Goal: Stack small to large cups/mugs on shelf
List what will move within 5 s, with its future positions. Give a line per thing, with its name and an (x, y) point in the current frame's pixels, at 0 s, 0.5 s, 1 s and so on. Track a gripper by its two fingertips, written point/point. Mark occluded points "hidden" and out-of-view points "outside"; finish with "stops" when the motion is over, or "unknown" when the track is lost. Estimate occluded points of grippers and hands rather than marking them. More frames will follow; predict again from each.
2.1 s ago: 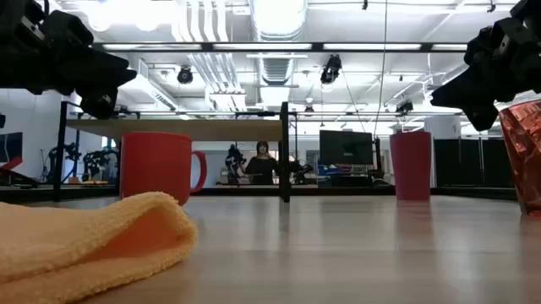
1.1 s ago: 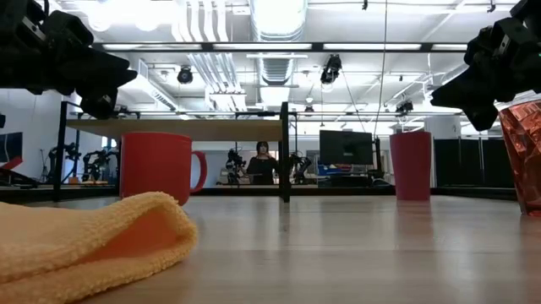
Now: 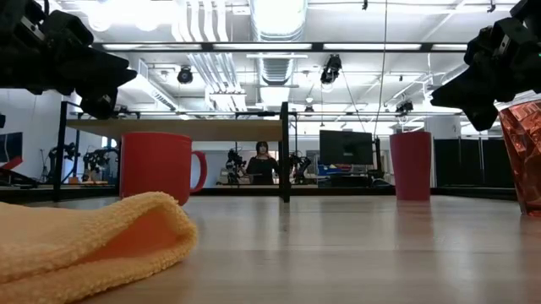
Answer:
robot's left gripper: (132, 75)/(126, 67) (132, 76)/(126, 68) (132, 76)/(126, 68) (132, 75)/(126, 67) (133, 76)/(127, 68) (136, 2)/outside outside outside (168, 7)/outside (168, 74)/(169, 68) (157, 115)/(159, 112)
robot's right gripper: (432, 98)/(431, 103) (432, 98)/(431, 103) (432, 98)/(431, 103) (431, 100)/(429, 102) (426, 84)/(425, 88) outside outside outside outside outside outside

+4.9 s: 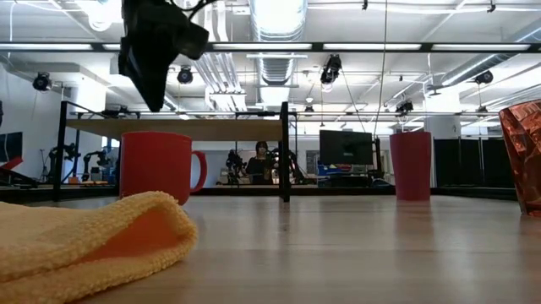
red mug with handle: (160, 169) (160, 169) (160, 169) (160, 169) (155, 151) (152, 125) (152, 101) (152, 85) (149, 94) (144, 98) (142, 98)
robot's left gripper: (158, 108)/(161, 104) (158, 128)/(161, 127) (156, 132)/(159, 130) (151, 142)/(153, 141) (147, 139)/(147, 139) (150, 56)/(150, 56) (150, 49)/(150, 49) (139, 70)/(139, 70) (138, 76)/(138, 76) (131, 88)/(131, 88) (126, 91)/(127, 91)

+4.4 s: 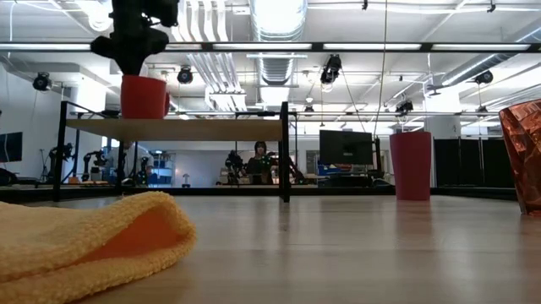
translucent orange textured cup: (534, 158) (534, 158) (534, 158) (534, 158) (534, 158) (534, 158) (534, 158) (534, 158) (534, 158) (515, 141) (482, 112)
robot's left gripper: (133, 86)/(133, 86) (127, 90)/(127, 90) (127, 88)/(131, 87) (150, 60)/(154, 58) outside outside outside outside stops
robot's right gripper: outside outside outside outside outside (417, 24)/(417, 29) (491, 48)/(492, 53) outside outside outside/(539, 122) (532, 131)/(532, 133)

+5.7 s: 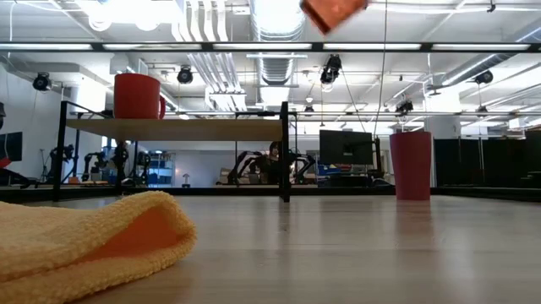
translucent orange textured cup: (338, 3) (287, 23) (256, 57) (242, 76) (244, 77) (248, 81) (255, 86) (260, 89) (256, 89) (251, 89) (247, 89)
robot's left gripper: outside (211, 2)/outside (189, 33)/(192, 31) (206, 71)/(210, 69) (212, 81)/(216, 80) (220, 88)/(225, 86) (230, 88)/(235, 86) (223, 86)/(228, 84) (203, 49)/(204, 49) (195, 34)/(195, 34) (197, 37)/(197, 37)
robot's right gripper: outside (305, 7)/(305, 7) (264, 58)/(264, 58) (260, 65)/(260, 65) (261, 66)/(261, 66) (260, 68)/(260, 69) (258, 68)/(261, 71) (259, 67)/(262, 68) (299, 55)/(299, 55) (285, 89)/(285, 89) (271, 90)/(271, 90)

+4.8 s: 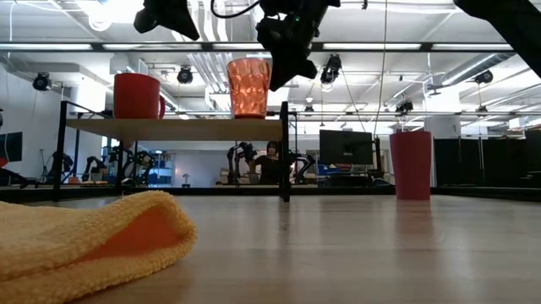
translucent orange textured cup: (249, 89) (244, 89) (237, 90) (224, 92) (215, 93) (206, 93) stops
robot's left gripper: (196, 36)/(196, 36) (197, 36)/(197, 36) (197, 35)/(197, 35) (197, 35)/(197, 35) (197, 34)/(197, 34) (197, 34)/(197, 34) (196, 33)/(196, 33) (199, 29)/(199, 29) (200, 30)/(201, 28) stops
robot's right gripper: (273, 91)/(273, 91) (282, 92)/(282, 92) (256, 86)/(256, 86) (251, 89)/(251, 89) (244, 90)/(244, 90) (227, 74)/(227, 74) (280, 73)/(280, 73) (342, 65)/(342, 65) (367, 98)/(367, 98) (377, 83)/(377, 83) (374, 58)/(374, 58)

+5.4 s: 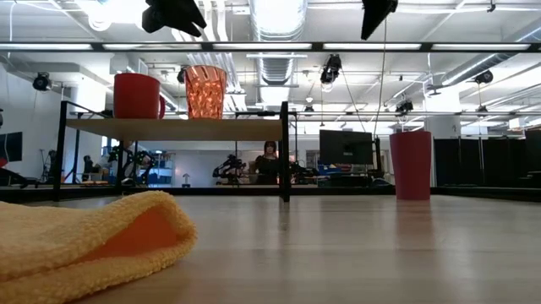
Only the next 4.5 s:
robot's left gripper: (199, 33)/(203, 25) (199, 32)/(203, 25) (199, 32)/(203, 25) (199, 33)/(203, 25) (200, 34)/(204, 27) (206, 45)/(211, 38) (207, 21)/(211, 12) (205, 15)/(210, 7) stops
robot's right gripper: (363, 41)/(363, 41) (359, 25)/(359, 25) (359, 20)/(359, 20) (358, 19)/(359, 20) (357, 18)/(358, 20) (364, 25)/(365, 26) (392, 87)/(394, 88) (409, 110)/(410, 110) (399, 116)/(401, 116) (405, 130)/(407, 129)

